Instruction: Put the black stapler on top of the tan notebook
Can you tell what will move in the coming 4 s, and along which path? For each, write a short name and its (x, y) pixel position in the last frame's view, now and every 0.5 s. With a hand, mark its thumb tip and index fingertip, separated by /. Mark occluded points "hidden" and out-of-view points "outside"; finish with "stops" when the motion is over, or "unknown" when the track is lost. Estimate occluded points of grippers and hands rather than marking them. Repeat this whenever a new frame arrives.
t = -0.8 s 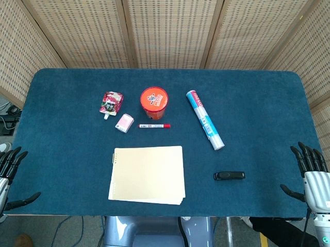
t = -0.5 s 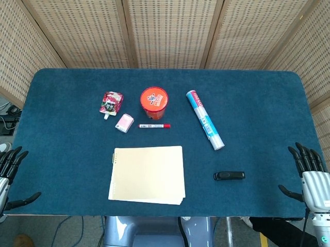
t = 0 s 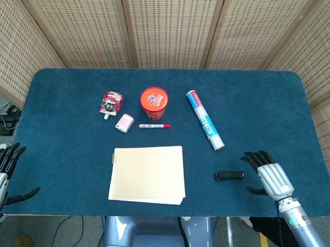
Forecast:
black stapler: (229, 175) (229, 175) (229, 175) (227, 175) (208, 169) (173, 170) (158, 180) stops
left robot hand: (40, 188)/(26, 147) (39, 185)/(25, 145) (39, 185)/(25, 145) (40, 185)/(25, 145) (40, 184)/(27, 143) (40, 180)/(28, 140) (40, 178)/(27, 139) (43, 180)/(31, 141) (42, 184)/(30, 144)
right robot hand: (247, 188)/(241, 158) (227, 187)/(220, 171) (229, 183)/(223, 169) (228, 182)/(221, 168) (210, 176)/(201, 162) (176, 176)/(163, 165) (160, 186)/(146, 178) (158, 174)/(141, 163) (226, 158)/(206, 131)

